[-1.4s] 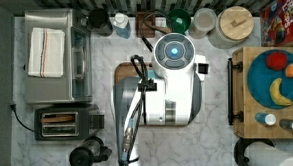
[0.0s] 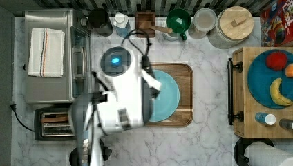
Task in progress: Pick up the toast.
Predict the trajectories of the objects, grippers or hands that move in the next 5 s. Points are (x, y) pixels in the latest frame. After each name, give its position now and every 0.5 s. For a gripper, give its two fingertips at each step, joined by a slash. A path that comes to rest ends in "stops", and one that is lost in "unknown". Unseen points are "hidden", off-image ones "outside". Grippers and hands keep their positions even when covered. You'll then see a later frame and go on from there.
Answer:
gripper: (137, 95)/(136, 90) (100, 105)/(98, 94) (72, 130)/(68, 105) (54, 134)/(52, 108) (39, 130)/(40, 104) (46, 128)/(50, 104) (52, 125)/(55, 105) (57, 119)/(59, 112) (58, 121)/(60, 115) (54, 119)/(55, 114) (38, 114)/(39, 109)

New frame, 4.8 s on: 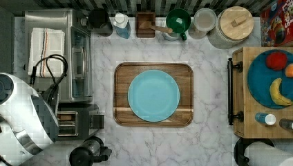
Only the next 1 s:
gripper: (42, 116)/(43, 111) (45, 109)/(44, 103) (91, 86)/(91, 81)

